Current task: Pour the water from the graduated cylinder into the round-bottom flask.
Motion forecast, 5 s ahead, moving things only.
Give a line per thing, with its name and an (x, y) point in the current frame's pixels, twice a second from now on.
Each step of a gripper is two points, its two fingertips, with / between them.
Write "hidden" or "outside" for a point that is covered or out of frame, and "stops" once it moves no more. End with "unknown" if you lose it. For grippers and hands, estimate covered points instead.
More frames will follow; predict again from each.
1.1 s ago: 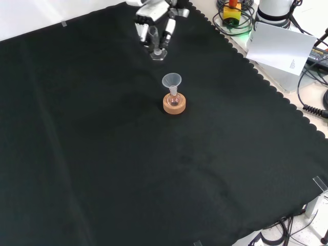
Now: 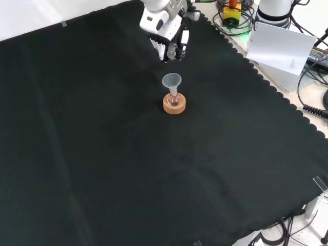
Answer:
clear graduated cylinder: (172, 50) (175, 52) (174, 53) (173, 55) (173, 56) (174, 56) (175, 56) (176, 56) (174, 55) (173, 53) (172, 53)
robot gripper: (166, 60)/(179, 58) (168, 67)/(182, 63) (166, 66)/(180, 61) (164, 68)/(179, 63) (165, 68)/(180, 63) (165, 68)/(180, 62) (166, 67)/(181, 61) (167, 67)/(182, 61) (166, 65)/(181, 59) (164, 63)/(179, 57) (163, 62)/(179, 56)

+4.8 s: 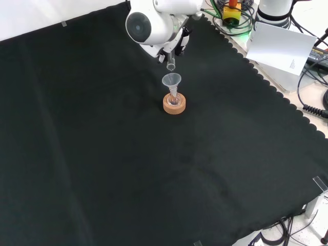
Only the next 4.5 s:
clear graduated cylinder: (171, 52) (174, 54) (173, 55) (175, 59) (174, 58) (174, 58) (174, 58) (174, 58) (173, 55) (170, 50)
robot gripper: (162, 61)/(178, 55) (165, 64)/(180, 57) (164, 64)/(180, 57) (166, 68)/(181, 61) (165, 66)/(180, 59) (165, 66)/(180, 59) (166, 67)/(181, 60) (165, 66)/(180, 59) (164, 63)/(179, 56) (161, 59)/(176, 53)

